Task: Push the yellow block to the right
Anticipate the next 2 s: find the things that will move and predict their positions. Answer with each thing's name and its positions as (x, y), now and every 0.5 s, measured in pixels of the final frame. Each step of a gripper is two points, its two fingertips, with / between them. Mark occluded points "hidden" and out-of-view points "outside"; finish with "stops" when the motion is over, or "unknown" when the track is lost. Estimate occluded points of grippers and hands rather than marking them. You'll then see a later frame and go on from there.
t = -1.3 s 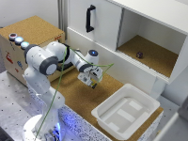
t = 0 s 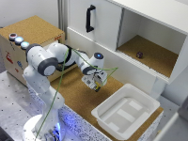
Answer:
yellow block: (96, 86) (96, 87) (96, 87) (97, 88) (99, 90)
gripper: (95, 81)/(95, 81) (95, 81)/(94, 81) (94, 82)/(94, 82) (95, 83)/(95, 83) (97, 85)/(97, 85)

